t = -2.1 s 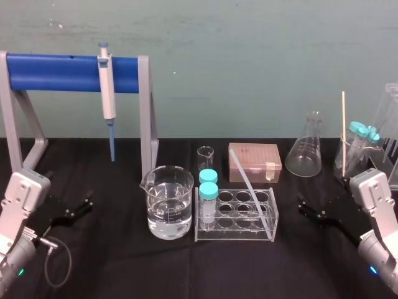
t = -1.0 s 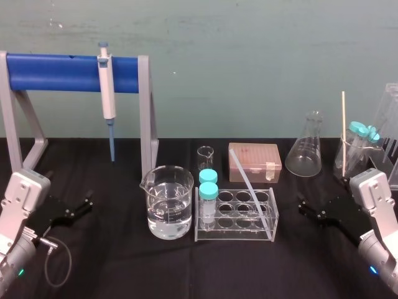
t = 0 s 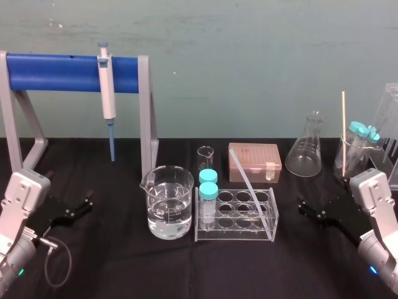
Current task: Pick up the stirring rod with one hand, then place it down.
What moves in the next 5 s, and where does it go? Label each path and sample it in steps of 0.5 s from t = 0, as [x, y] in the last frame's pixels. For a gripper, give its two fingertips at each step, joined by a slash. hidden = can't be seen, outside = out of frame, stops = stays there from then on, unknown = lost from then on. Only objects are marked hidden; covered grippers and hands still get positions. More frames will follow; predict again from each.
robot's right gripper: [298, 193]/[332, 175] [290, 190]/[324, 169] [261, 176]/[292, 149] [240, 172]/[266, 144] [228, 168]/[250, 145] [216, 175]/[235, 155] [217, 177]/[236, 157] [217, 176]/[235, 158] [222, 171]/[230, 162] [227, 168]/[229, 167] [227, 167]/[229, 165]

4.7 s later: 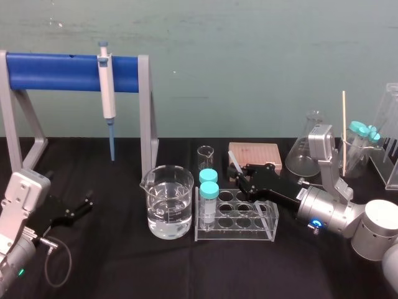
translucent white stirring rod: [250, 195] [250, 186] [256, 163] [264, 157] [269, 156] stops
robot's right gripper: [227, 168]/[229, 167] [230, 159]/[231, 157] [232, 135]/[235, 133] [246, 122]/[249, 120] [255, 126]/[258, 124] stops

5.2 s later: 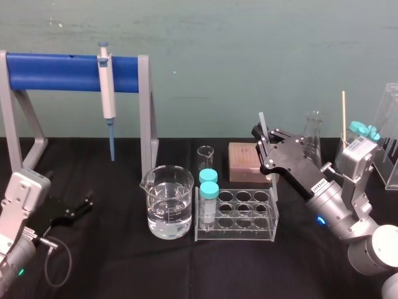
translucent white stirring rod: [269, 157] [269, 157] [264, 157] [258, 159] [256, 164] [255, 172] [255, 179] [255, 185] [254, 188] [251, 193] [251, 194]
robot's right gripper: [255, 126]/[257, 124] [255, 126]/[257, 124] [250, 127]/[253, 125] [241, 129]/[243, 127] [241, 134]/[244, 132] [240, 143]/[242, 141] [239, 150]/[242, 148] [240, 156]/[242, 154] [240, 156]/[242, 154] [234, 158]/[245, 150] [228, 162]/[250, 145]

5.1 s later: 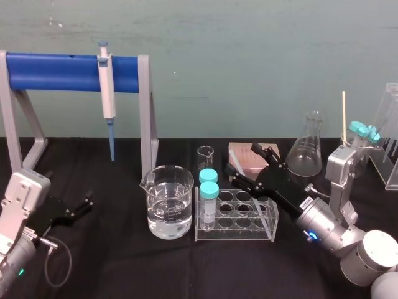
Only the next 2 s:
robot's right gripper: [227, 163]/[251, 145] [229, 158]/[255, 139] [250, 143]/[282, 128] [268, 166]/[300, 157] [267, 168]/[299, 160]

